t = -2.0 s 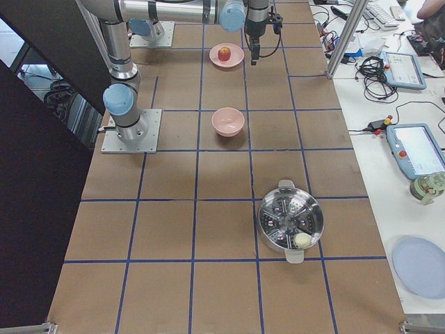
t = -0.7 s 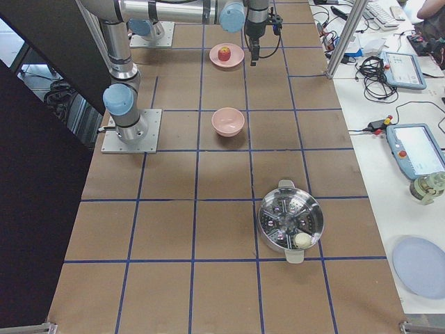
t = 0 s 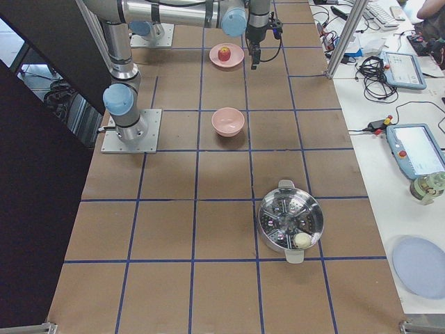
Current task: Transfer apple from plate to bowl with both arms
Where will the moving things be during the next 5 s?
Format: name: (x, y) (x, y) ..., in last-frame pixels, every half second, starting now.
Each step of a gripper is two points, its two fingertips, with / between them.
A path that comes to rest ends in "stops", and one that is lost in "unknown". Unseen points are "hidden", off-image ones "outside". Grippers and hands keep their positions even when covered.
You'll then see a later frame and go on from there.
pink bowl: (228, 122) (228, 122) (228, 122) (228, 122) (228, 122) (230, 118) (233, 114) (235, 109) (236, 103) (235, 96) (233, 89)
left gripper: outside outside outside outside (226, 37)/(227, 31) (226, 42)/(227, 36) (227, 48)/(227, 42) (227, 54)/(228, 48) (229, 54)/(230, 48) (231, 50)/(232, 45) (234, 47)/(235, 42)
right gripper: (254, 70)/(254, 63) (249, 104)/(250, 98) (247, 113)/(248, 107) (244, 122)/(245, 115) (241, 132)/(243, 126) (240, 131)/(241, 125) (239, 126)/(240, 122) (237, 122)/(239, 118) (237, 115)/(238, 112) (236, 107)/(237, 103) (235, 99)/(237, 95)

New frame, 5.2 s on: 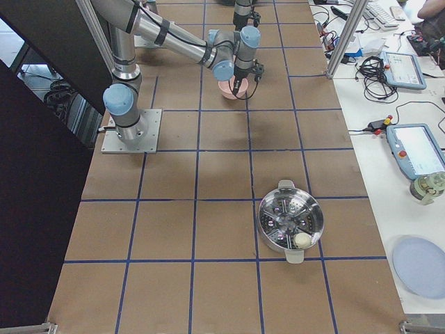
red-yellow apple: hidden hidden (232, 60) (229, 75) (228, 85) stops
left gripper: (235, 46)/(236, 40) (235, 55)/(236, 49) (235, 64)/(236, 57) (233, 79)/(233, 72) (233, 86)/(233, 79) (239, 75)/(239, 68) outside outside outside outside outside
right gripper: (235, 95)/(236, 92) (246, 89)/(247, 84) (257, 83)/(258, 77) (256, 82)/(257, 76) (256, 82)/(256, 75) (255, 83)/(256, 76) (254, 76)/(255, 69) (254, 68)/(254, 62) (253, 63)/(253, 57) (251, 61)/(252, 56) (247, 64)/(248, 58)

